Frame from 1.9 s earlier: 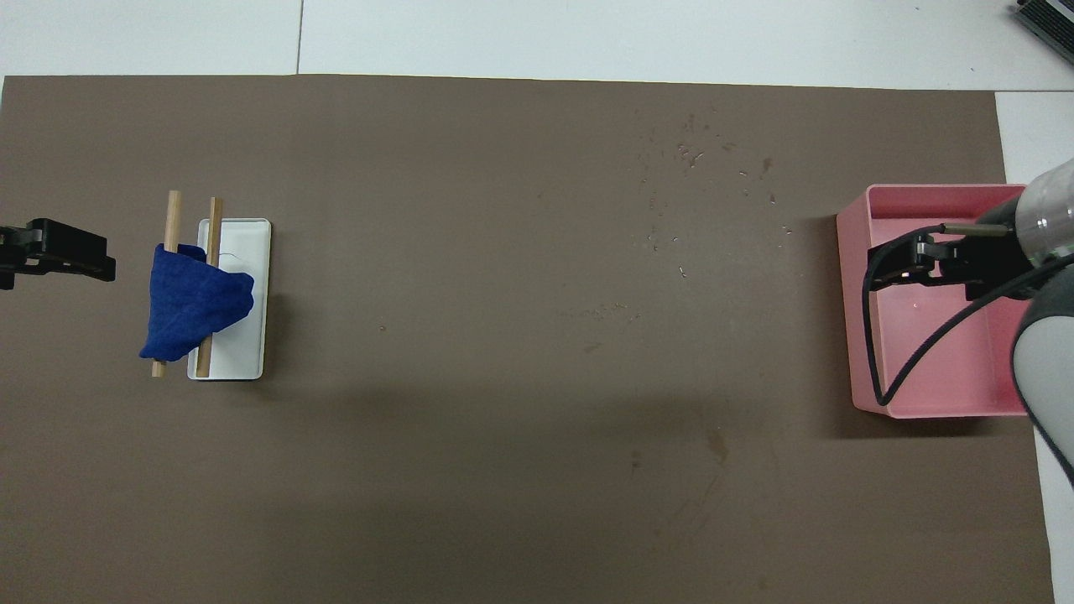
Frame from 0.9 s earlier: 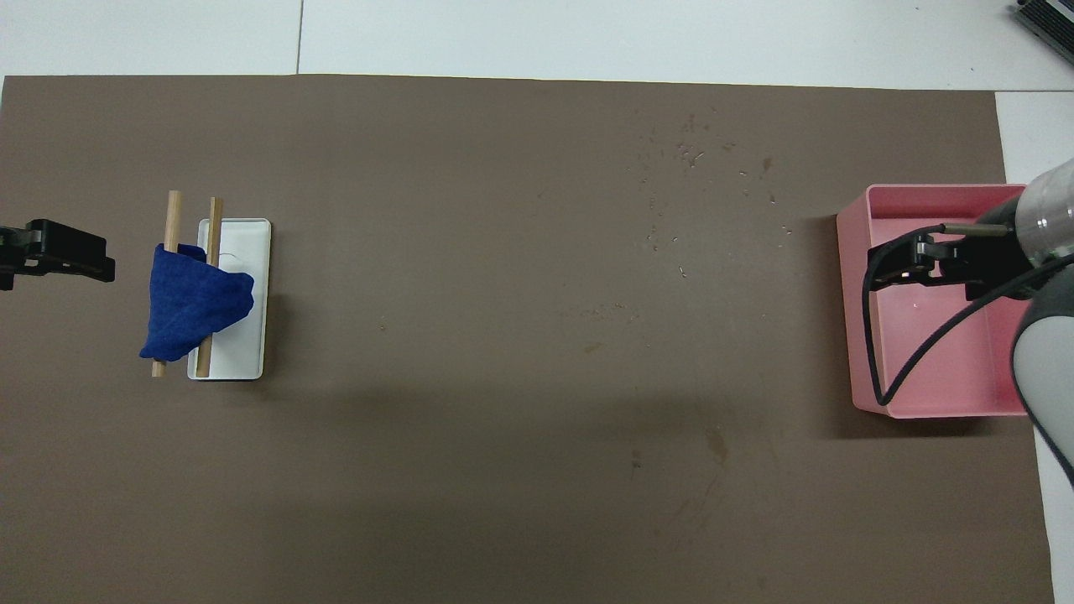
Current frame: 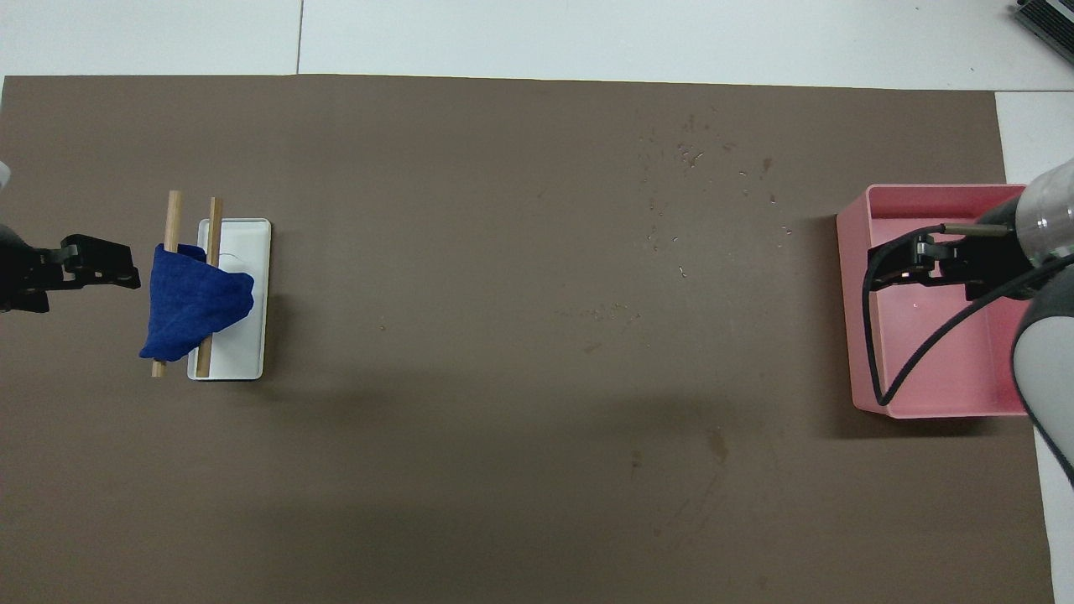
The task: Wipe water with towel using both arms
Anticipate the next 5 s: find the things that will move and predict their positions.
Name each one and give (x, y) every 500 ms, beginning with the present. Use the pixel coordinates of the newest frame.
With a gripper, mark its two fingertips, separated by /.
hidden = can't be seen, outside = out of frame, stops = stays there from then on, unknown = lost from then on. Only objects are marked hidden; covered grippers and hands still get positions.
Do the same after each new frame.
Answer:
blue towel: (193, 300) (193, 300) (193, 300) (194, 300) (198, 303) (193, 306) (188, 300) (228, 282) (281, 286) (364, 276) (468, 264)
robot's left gripper: (126, 273)/(38, 296) (165, 306)/(86, 324) (194, 328)/(122, 343) (191, 331)/(139, 340) (162, 334)/(153, 336) (157, 320)/(147, 322) (132, 298)/(123, 302) (176, 278)/(167, 286) (240, 274)/(235, 285) (345, 256)/(346, 268) (437, 227)/(442, 239)
robot's right gripper: (967, 291)/(875, 281) (967, 291)/(875, 281) (967, 291)/(875, 281) (967, 291)/(875, 281) (967, 291)/(875, 281) (967, 291)/(875, 281) (967, 291)/(875, 281) (992, 295)/(900, 281) (954, 316)/(866, 292) (793, 317)/(733, 249) (672, 306)/(638, 220)

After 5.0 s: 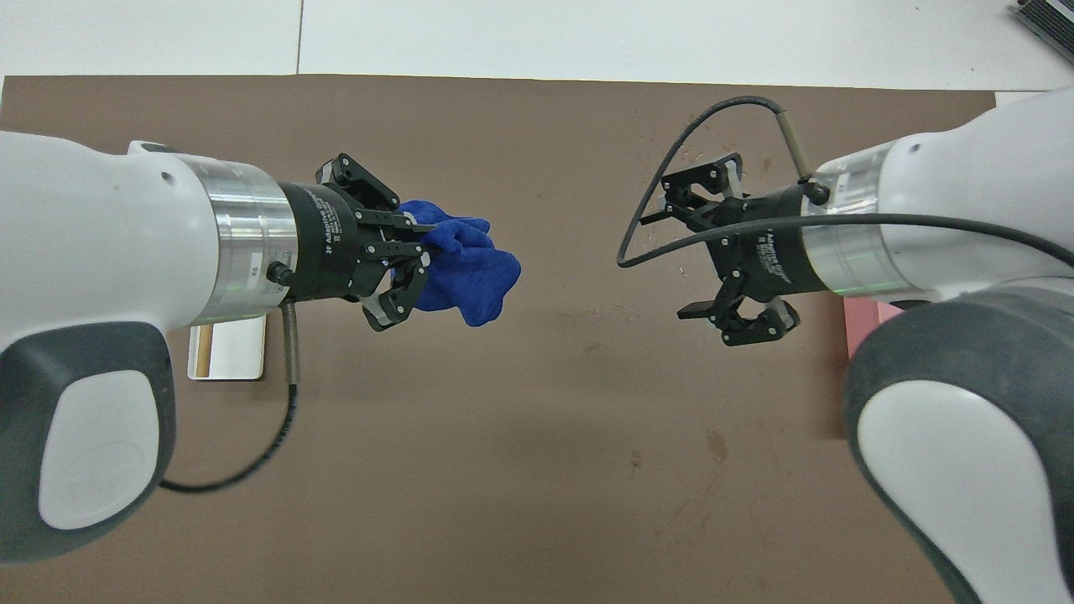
blue towel: (460, 265) (579, 250) (576, 244) (571, 228) (610, 212) (666, 246) (688, 345) (704, 424) (715, 469) (730, 478) (726, 429)
robot's left gripper: (432, 230)/(436, 241) (555, 208)/(562, 219) (560, 209)/(568, 219) (558, 206)/(566, 217) (514, 177)/(566, 251) (409, 187)/(434, 283) (251, 211)/(229, 303) (173, 233)/(108, 300) (118, 291)/(23, 326) (94, 307)/outside (92, 281)/outside
robot's right gripper: (682, 307)/(647, 222) (590, 287)/(568, 202) (566, 270)/(553, 221) (569, 241)/(566, 227) (619, 202)/(616, 190) (679, 231)/(675, 222) (700, 339)/(694, 331) (717, 423)/(710, 417) (730, 481)/(722, 474) (746, 494)/(737, 488) (755, 434)/(745, 428)

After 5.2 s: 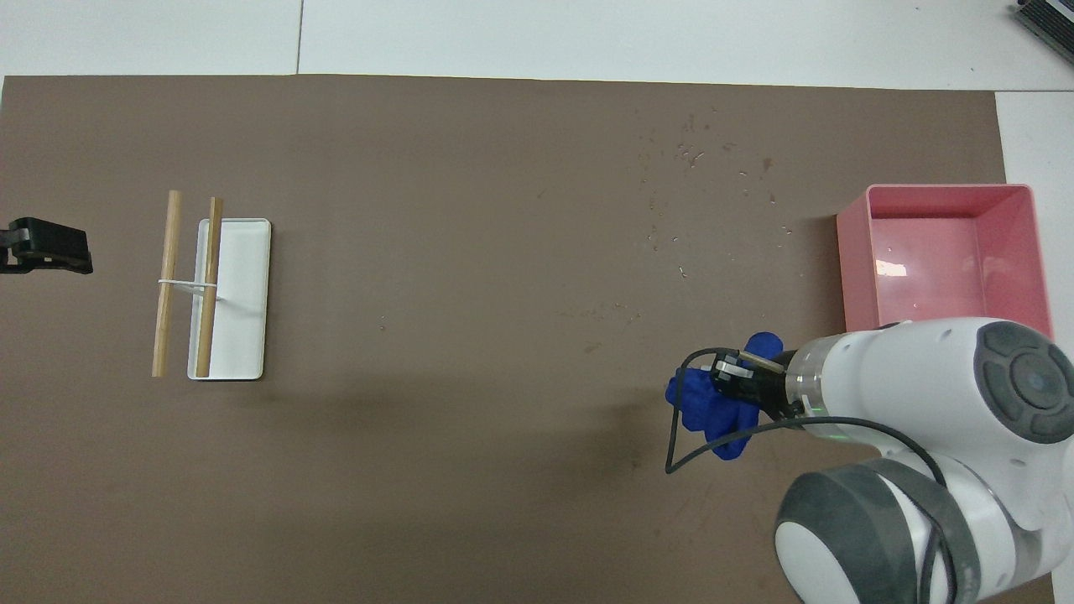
blue towel: (722, 396) (712, 257) (682, 162) (651, 143) (636, 200) (669, 297) (713, 393) (767, 375) (921, 304) (971, 310) (939, 321)
robot's left gripper: (77, 258)/outside (84, 237)/outside (98, 261)/(1, 272) (99, 276)/(1, 286) (114, 262)/(21, 277) (136, 267)/(44, 280) stops
robot's right gripper: (731, 395)/(721, 391) (720, 251)/(712, 246) (692, 149)/(685, 143) (659, 134)/(653, 128) (653, 205)/(646, 200) (689, 291)/(681, 287) (726, 385)/(717, 381) (782, 366)/(773, 361) (930, 298)/(919, 295) (997, 306)/(986, 305) (963, 317)/(942, 316)

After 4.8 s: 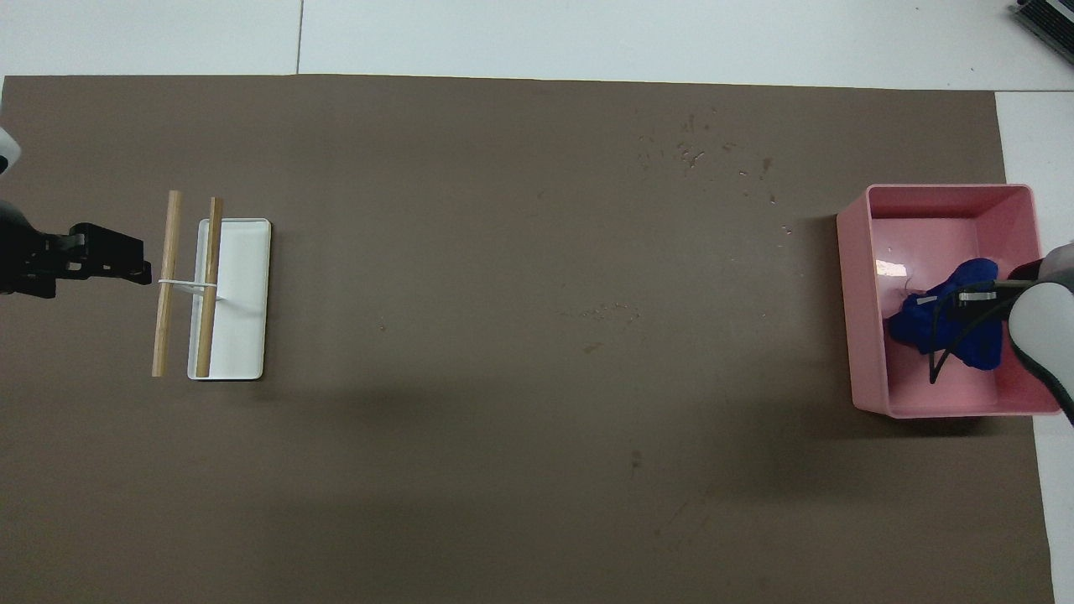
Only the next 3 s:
blue towel: (948, 315) (923, 332) stops
robot's right gripper: (962, 317)/(949, 316) (1001, 292)/(942, 291) (977, 261)/(894, 260) (983, 269)/(888, 259) (1004, 289)/(909, 276) stops

